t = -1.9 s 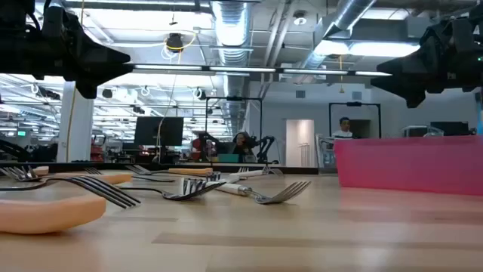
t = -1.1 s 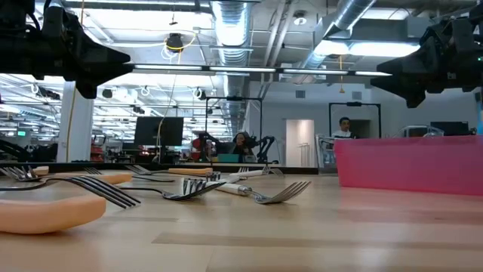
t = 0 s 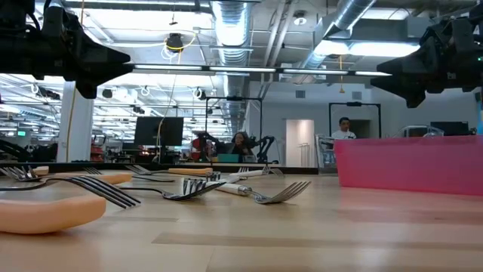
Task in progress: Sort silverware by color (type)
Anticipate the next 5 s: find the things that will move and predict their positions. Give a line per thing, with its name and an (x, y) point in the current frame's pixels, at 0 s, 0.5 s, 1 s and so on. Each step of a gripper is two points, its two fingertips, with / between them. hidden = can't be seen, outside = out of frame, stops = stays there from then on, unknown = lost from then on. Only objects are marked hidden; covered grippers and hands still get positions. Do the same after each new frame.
white-handled fork: (235, 177) (235, 177) (235, 177) (235, 177) (235, 177) (235, 177) (235, 177) (235, 177) (234, 177) (238, 177) (225, 175)
robot's left gripper: (132, 71)/(130, 63) (132, 71)/(130, 63) (132, 72)/(130, 62) (131, 74)/(127, 63) (110, 35)/(100, 18) (120, 38)/(114, 25) (121, 41)/(116, 28) (122, 44)/(117, 31) (122, 45)/(117, 32) stops
robot's right gripper: (375, 74)/(370, 87) (376, 44)/(370, 67) (374, 45)/(369, 68) outside (303, 30)/(303, 47) (274, 85)/(271, 87) (268, 133)/(261, 131) (263, 167)/(254, 162) (264, 170)/(257, 166) (261, 178)/(256, 174) (260, 176)/(260, 176)

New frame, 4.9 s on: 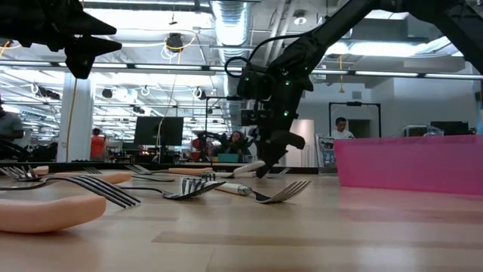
white-handled fork: (260, 168) (263, 161) (256, 132) (282, 118) (331, 115) (366, 124) (375, 141) hidden hidden hidden hidden
robot's left gripper: (121, 48)/(117, 35) (121, 48)/(117, 35) (122, 49)/(118, 37) (124, 55)/(123, 44) (124, 58)/(125, 48) stops
robot's right gripper: (260, 176)/(260, 176) (260, 166)/(260, 166) (260, 129)/(260, 129) (270, 100)/(270, 100) (333, 103)/(333, 102) (375, 127)/(375, 126) (375, 148)/(375, 148) (380, 163)/(381, 163) (380, 168)/(384, 168) (358, 133)/(364, 133) (314, 85)/(318, 89)

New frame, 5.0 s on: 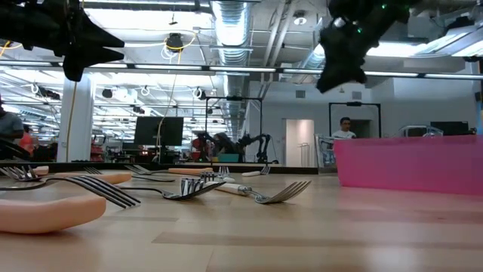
peach-handled fork: (74, 178) (74, 178) (74, 178) (74, 178) (74, 178) (74, 178) (74, 178) (74, 178) (88, 165) (101, 153) (115, 140)
peach-handled fork: (35, 172) (35, 172) (35, 172) (35, 172) (35, 172) (35, 172) (35, 172) (35, 172) (41, 168) (47, 165) (54, 161)
robot's left gripper: (124, 58)/(125, 48) (134, 63)/(132, 49) (147, 37)/(142, 19) (110, 67)/(97, 47) (108, 94)/(94, 82) (94, 150)/(76, 148) (94, 174)/(71, 179) (94, 184)/(70, 189) (87, 190)/(76, 193) (94, 185)/(89, 186) (137, 131)/(135, 131)
robot's right gripper: (314, 85)/(318, 89) (300, 53)/(300, 60) (300, 36)/(298, 47) (303, 35)/(300, 45) (303, 33)/(300, 44) (304, 33)/(301, 44) (304, 34)/(301, 45) (306, 35)/(303, 46) (306, 33)/(303, 45) (306, 33)/(303, 45) (302, 29)/(299, 40)

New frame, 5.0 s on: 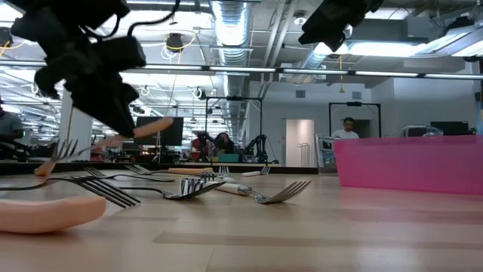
peach-handled fork: (115, 140) (147, 61) (165, 2) (187, 4) (195, 5) (203, 6) (209, 7) (214, 11) (215, 14) (263, 14) (324, 42)
peach-handled fork: (54, 161) (74, 172) stops
robot's left gripper: (137, 131)/(135, 131) (170, 38)/(168, 35) outside outside outside outside outside outside outside outside (199, 16)/(201, 1)
robot's right gripper: (302, 29)/(299, 40) (294, 15)/(290, 26) outside (230, 23)/(233, 34) outside/(215, 11) outside/(206, 4) outside outside outside/(204, 2) (250, 11)/(251, 13) (327, 54)/(329, 55)

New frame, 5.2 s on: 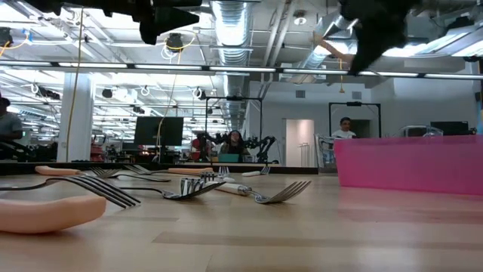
peach-handled fork: (352, 60) (404, 116) (408, 128) (413, 140) hidden hidden hidden hidden hidden hidden hidden
robot's left gripper: (198, 19)/(201, 3) (198, 21)/(200, 6) (198, 21)/(200, 6) (198, 24)/(200, 9) (198, 24)/(200, 9) (198, 24)/(200, 9) (197, 25)/(200, 12) (197, 26)/(200, 12) (197, 26)/(200, 12) (197, 28)/(200, 15) (183, 60)/(178, 51)
robot's right gripper: (354, 77)/(356, 78) (411, 132)/(412, 132) (442, 161)/(442, 162) (438, 162)/(438, 162) (448, 172)/(448, 172) (449, 173)/(448, 173) (458, 184)/(457, 184) (456, 184)/(456, 184) (457, 184)/(455, 184) (457, 183)/(455, 184) (440, 158)/(438, 161)

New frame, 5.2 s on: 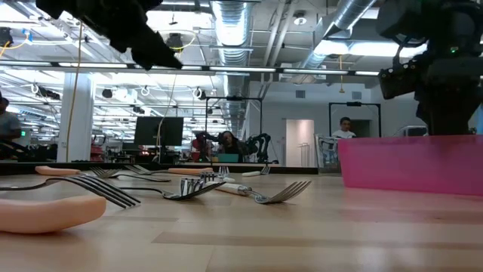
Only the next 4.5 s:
all-metal fork: (64, 187) (64, 187) (64, 187) (64, 187) (64, 187) (71, 186) (77, 185) (99, 155) (131, 106) (163, 57)
robot's left gripper: (178, 68)/(170, 58) (192, 93)/(173, 84) (115, 145)/(77, 127) (91, 140)/(49, 131) (82, 155)/(37, 151) (78, 196)/(32, 203) (56, 210)/(52, 210) (72, 168)/(71, 168) (141, 103)/(141, 103) (188, 45)/(187, 45)
robot's right gripper: (439, 156)/(437, 159) (437, 156)/(435, 159) (433, 155)/(431, 158) (431, 154)/(428, 157) (427, 153)/(424, 156) (426, 153)/(423, 156) (426, 153)/(423, 156) (406, 148)/(404, 151) (388, 135)/(386, 140) (311, 22)/(307, 33)

